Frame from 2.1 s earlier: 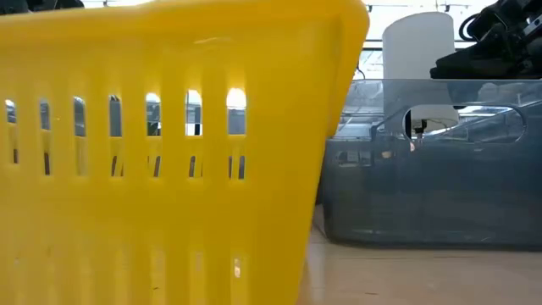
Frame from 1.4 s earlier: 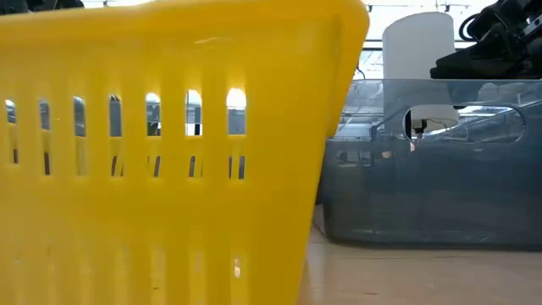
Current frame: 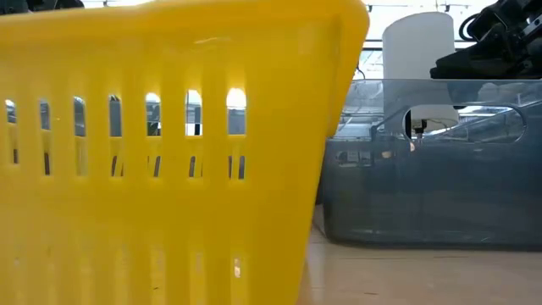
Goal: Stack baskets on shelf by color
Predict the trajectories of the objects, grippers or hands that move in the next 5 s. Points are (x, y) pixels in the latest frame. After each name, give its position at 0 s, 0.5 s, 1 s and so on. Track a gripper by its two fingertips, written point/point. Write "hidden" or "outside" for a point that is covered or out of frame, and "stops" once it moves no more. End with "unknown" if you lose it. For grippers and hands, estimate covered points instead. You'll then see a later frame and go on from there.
left gripper: (114, 72)/(93, 97) (114, 72)/(93, 97) (114, 72)/(93, 97) (117, 69)/(96, 95) (129, 60)/(102, 86) (137, 51)/(102, 75) (139, 44)/(95, 65) (116, 46)/(73, 64) (75, 47)/(29, 64) (46, 39)/(10, 56) (39, 42)/(4, 58)

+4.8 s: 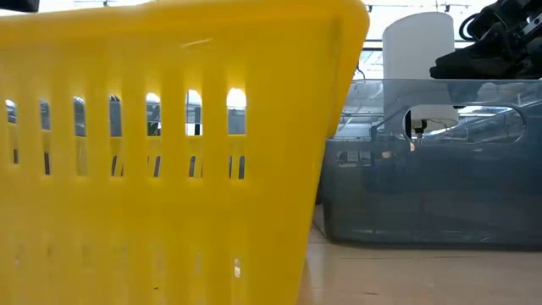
translucent gray bin: (55, 163) (55, 163) (55, 163) (55, 163) (44, 110) (42, 78) (44, 60) (47, 52) (58, 48) (80, 53) (111, 56)
left gripper: (30, 34)/(0, 51) (53, 54)/(10, 68) (63, 89)/(16, 102) (47, 104)/(20, 114) (32, 65)/(21, 70) outside outside outside outside outside outside

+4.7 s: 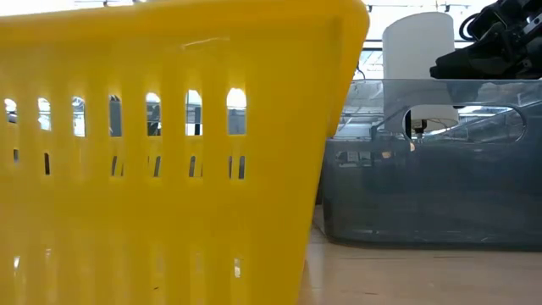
translucent gray bin: (89, 55) (125, 57) (161, 59) (171, 70) (170, 82) (172, 88) (174, 91) (174, 93) (151, 93) stops
left gripper: outside outside (174, 34)/(165, 38) (181, 41)/(172, 45) (172, 53)/(163, 57) (169, 58)/(161, 62) (169, 62)/(161, 67) (168, 66)/(159, 70) (142, 67)/(133, 72) (135, 68)/(126, 72) (139, 68)/(130, 72)

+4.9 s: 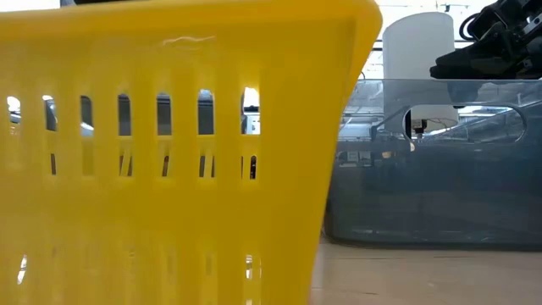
yellow slotted basket: (171, 154) (171, 154) (171, 154) (171, 154) (171, 154) (171, 154) (171, 154) (171, 154) (171, 154) (165, 152) (158, 150)
translucent gray bin: (440, 164) (440, 164) (440, 164) (440, 164) (440, 164) (440, 164) (440, 164) (440, 164) (440, 164) (410, 111) (376, 50)
translucent gray bin: (148, 93) (144, 97) (140, 127) (137, 153) (135, 161) stops
left gripper: (140, 68)/(131, 72) (138, 68)/(125, 72) (146, 68)/(114, 75) (152, 64)/(104, 72) (152, 55)/(102, 64) outside outside (459, 66)/(415, 69) (458, 116)/(419, 131) (400, 94)/(375, 106) (335, 60)/(324, 66)

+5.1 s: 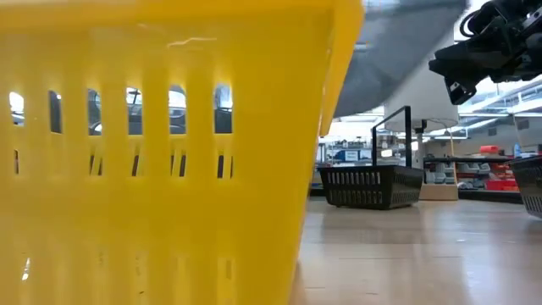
yellow slotted basket: (157, 150) (156, 150) (156, 150) (156, 150) (173, 149) (185, 148) (187, 148) (201, 147) (230, 149) (252, 151) (252, 151)
translucent gray bin: (371, 42) (267, 59) (174, 72) (165, 78) (153, 88) (148, 93) (141, 90) (137, 83) (153, 79) (179, 83) (249, 116)
translucent gray bin: (135, 161) (135, 161) (135, 161) (135, 161) (135, 161) (135, 161) (132, 161) (131, 162) (140, 165) (148, 168) (148, 168)
left gripper: (326, 55)/(318, 61) (237, 72)/(229, 78) (207, 85)/(199, 91) (204, 88)/(196, 94) (193, 92)/(185, 97) (186, 93)/(178, 99) (161, 88)/(152, 94) (137, 76)/(128, 82) (171, 64)/(163, 70) (208, 60)/(199, 65) (253, 84)/(244, 84)

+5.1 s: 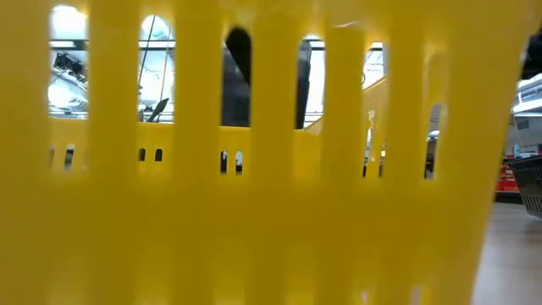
translucent gray bin: (263, 123) (258, 146) (248, 163) stops
left gripper: (263, 89)/(252, 88) (273, 105)/(250, 103) (268, 130)/(243, 127) (268, 126)/(243, 126) (271, 114)/(245, 120) (289, 111)/(262, 118) (312, 111)/(283, 118) (335, 110)/(303, 118) (342, 126)/(310, 132) (350, 141)/(316, 145) (351, 110)/(317, 119)

